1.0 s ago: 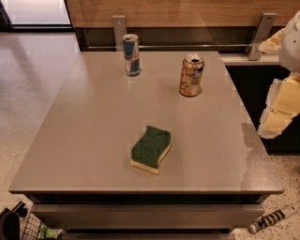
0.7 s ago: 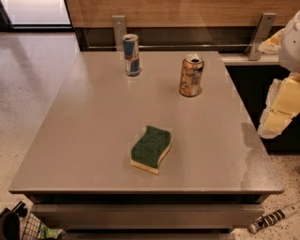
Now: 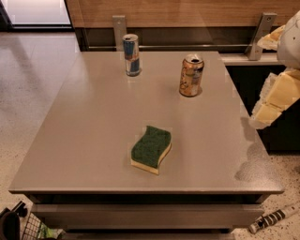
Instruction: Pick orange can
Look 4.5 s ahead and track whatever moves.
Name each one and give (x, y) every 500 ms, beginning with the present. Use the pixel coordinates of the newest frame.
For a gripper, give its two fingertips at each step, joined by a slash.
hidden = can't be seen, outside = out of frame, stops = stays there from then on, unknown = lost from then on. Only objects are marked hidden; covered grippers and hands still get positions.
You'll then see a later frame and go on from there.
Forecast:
robot gripper: (254, 125)/(258, 44) (238, 116)/(257, 50) (217, 103)/(248, 54) (208, 100)/(239, 56) (200, 96)/(231, 58) (192, 92)/(221, 60) (184, 86)/(209, 62) (177, 80)/(197, 63) (175, 77)/(193, 64) (175, 77)/(191, 64)

